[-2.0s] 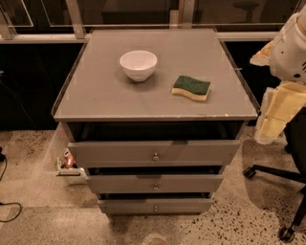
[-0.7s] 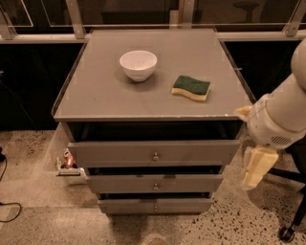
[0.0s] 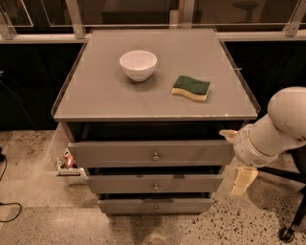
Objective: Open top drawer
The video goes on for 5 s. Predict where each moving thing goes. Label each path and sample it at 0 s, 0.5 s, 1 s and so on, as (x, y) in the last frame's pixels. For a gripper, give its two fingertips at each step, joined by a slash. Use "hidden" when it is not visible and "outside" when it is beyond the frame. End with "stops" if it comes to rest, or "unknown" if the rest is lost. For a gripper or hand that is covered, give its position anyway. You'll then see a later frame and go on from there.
robot gripper with yellow fingers: (220, 133)/(234, 196) (217, 133)/(229, 195) (210, 134)/(217, 194) (204, 131)/(209, 188) (197, 128)/(201, 181) (194, 130)/(196, 176) (192, 134)/(192, 164) (193, 140)/(192, 162) (193, 142)/(192, 162) stops

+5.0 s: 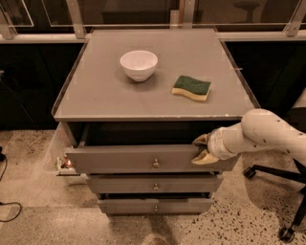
gray top drawer: (154, 148) (154, 149) (154, 150) (154, 152) (154, 152) (154, 152) (154, 152) (154, 153) (155, 156) (155, 160) (154, 160)
robot gripper with yellow fingers: (193, 143)/(193, 162) (193, 142)/(194, 168) (194, 147)/(194, 167) (195, 150)/(195, 168) (195, 150)/(195, 168) (194, 149)/(195, 170) (193, 147)/(196, 176) (201, 143)/(206, 195) (201, 152)/(204, 190) (201, 161)/(203, 185) (200, 163)/(202, 182)

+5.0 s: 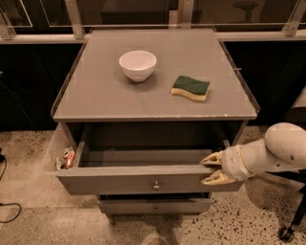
gray top drawer: (154, 160) (154, 160) (154, 160) (154, 163) (154, 166) stops
robot gripper with yellow fingers: (200, 163)/(202, 182) (200, 156)/(206, 195) (205, 160)/(216, 210) (210, 168)/(217, 203) (215, 176)/(218, 197) (214, 177)/(218, 198) (214, 178)/(218, 199) (216, 171)/(228, 217) (218, 164)/(239, 235) (210, 162)/(231, 230) (206, 167)/(220, 223)

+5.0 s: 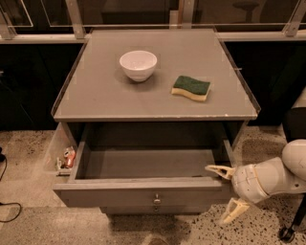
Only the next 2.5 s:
gray top drawer: (154, 167) (155, 170) (155, 177) stops
robot gripper with yellow fingers: (206, 167)/(220, 223) (208, 180)/(216, 212) (220, 193)/(224, 215) (218, 190)/(222, 211) (218, 191)/(223, 215) (218, 193)/(224, 220)

